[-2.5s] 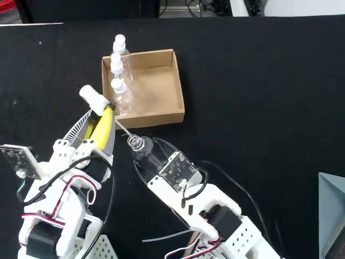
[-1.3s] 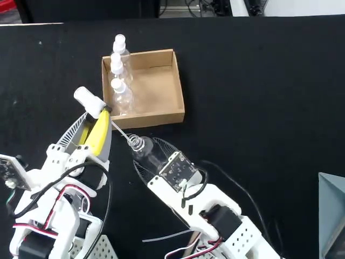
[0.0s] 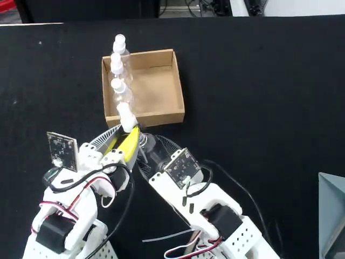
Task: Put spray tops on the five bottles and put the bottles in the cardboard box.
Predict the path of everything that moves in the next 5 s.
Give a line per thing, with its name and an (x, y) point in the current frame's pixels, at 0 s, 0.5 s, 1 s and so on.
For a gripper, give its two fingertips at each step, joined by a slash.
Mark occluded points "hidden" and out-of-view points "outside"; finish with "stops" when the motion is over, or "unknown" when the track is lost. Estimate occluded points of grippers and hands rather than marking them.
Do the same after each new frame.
white spray top: (129, 120) (131, 126) (134, 132) (134, 132) (133, 131) (135, 132) (141, 138) (146, 144) (152, 140) (155, 137) (159, 134)
clear plastic bottle: (154, 153) (154, 153) (154, 153) (154, 153) (154, 152) (152, 150) (151, 149) (149, 148) (152, 147) (154, 146) (158, 142)
left gripper: (122, 124)/(140, 125) (123, 127)/(147, 130) (123, 129)/(154, 135) (99, 119)/(129, 120) (76, 118)/(106, 112) (83, 124)/(111, 119) (98, 125)/(127, 124) (114, 126)/(143, 129) (88, 121)/(117, 119) (63, 127)/(91, 119) (53, 139)/(78, 127)
right gripper: (136, 157)/(155, 135) (136, 156)/(156, 135) (135, 156)/(156, 134) (135, 156)/(156, 134) (135, 155)/(156, 133) (134, 154)/(155, 132) (134, 154)/(155, 132) (134, 155)/(154, 133) (138, 152)/(159, 132) (140, 150)/(162, 131) (143, 146)/(166, 127)

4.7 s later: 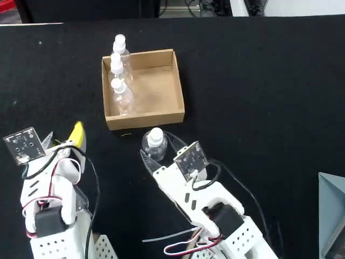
white spray top: (156, 137) (166, 128) (177, 118) (168, 98) (156, 71) (155, 55) stops
clear plastic bottle: (155, 146) (163, 135) (172, 121) (165, 104) (156, 84) (156, 70) stops
left gripper: (53, 131)/(80, 121) (55, 141)/(79, 130) (56, 144)/(80, 132) (56, 144)/(80, 132) (56, 144)/(80, 132) (55, 144)/(79, 132) stops
right gripper: (140, 149)/(162, 131) (149, 138)/(174, 121) (156, 123)/(184, 107) (149, 106)/(175, 89) (141, 85)/(165, 71) (143, 69)/(166, 59) (144, 66)/(167, 58) stops

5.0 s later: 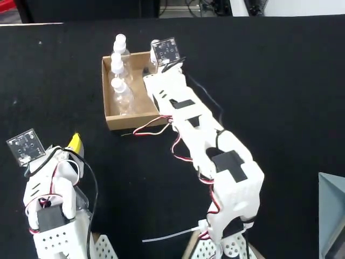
left gripper: (53, 145)/(77, 133) (53, 145)/(77, 133) (53, 145)/(77, 133) (53, 145)/(77, 133) (53, 145)/(77, 133) (53, 145)/(77, 133) (37, 146)/(61, 131) (17, 162)/(34, 144) (3, 188)/(6, 167) outside outside
right gripper: (145, 67)/(167, 60) (146, 70)/(173, 61) (147, 71)/(179, 61) (148, 74)/(185, 62) (151, 77)/(190, 66) (156, 83)/(198, 71) (162, 92)/(207, 81) (142, 120)/(182, 103) (105, 159)/(133, 132) (88, 175)/(111, 146) (75, 186)/(95, 156)

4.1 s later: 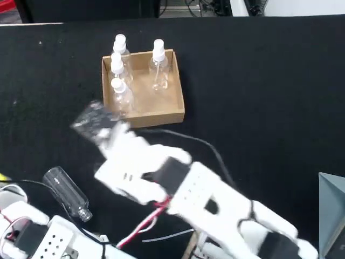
clear plastic bottle: (67, 193) (67, 194) (67, 195) (66, 196) (67, 198) hidden hidden (87, 190) (99, 186) (116, 176) (132, 173)
left gripper: (0, 193)/(0, 172) outside outside outside outside outside outside outside outside (0, 193)/(4, 173) (11, 184)/(21, 166)
right gripper: (98, 167)/(123, 138) (85, 177)/(108, 148) (73, 188)/(92, 158) (61, 197)/(78, 168) (60, 201)/(75, 174) (73, 200)/(84, 174) (77, 201)/(87, 177) (79, 199)/(89, 177) (88, 194)/(99, 172) (103, 183)/(117, 161) (117, 177)/(134, 158)

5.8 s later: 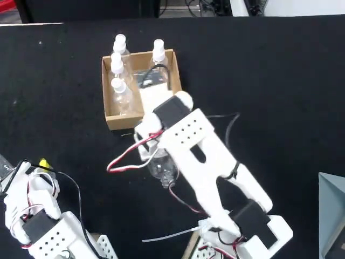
clear plastic bottle: (161, 162) (181, 154) (194, 155) (198, 157) (199, 161) (199, 164) stops
right gripper: (147, 160)/(171, 152) (170, 146)/(195, 151) (189, 143)/(208, 159) (194, 145)/(210, 164) (194, 146)/(214, 166) (194, 146)/(219, 169) (193, 139)/(223, 162) (191, 142)/(227, 148) (195, 152)/(224, 136) (203, 158)/(217, 130) (206, 163)/(211, 135)

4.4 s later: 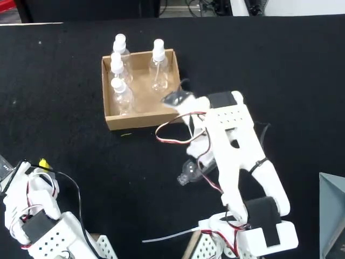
clear plastic bottle: (199, 165) (199, 165) (199, 165) (199, 165) (201, 165) (202, 163) (201, 153) (202, 148) (204, 143) (208, 138) (216, 134)
left gripper: (25, 173)/(43, 159) (25, 173)/(43, 159) (25, 173)/(43, 159) (25, 173)/(43, 159) (25, 173)/(43, 159) (25, 173)/(43, 159) (28, 170)/(46, 157) (40, 158)/(62, 147) (52, 145)/(77, 137) (73, 142)/(100, 139) (107, 152)/(132, 159)
right gripper: (203, 158)/(218, 129) (205, 162)/(212, 134) (208, 167)/(206, 139) (210, 172)/(201, 145) (206, 176)/(199, 151) (202, 174)/(201, 151) (195, 163)/(205, 143) (194, 154)/(209, 138) (192, 146)/(212, 133) (195, 138)/(217, 129) (204, 134)/(227, 128)

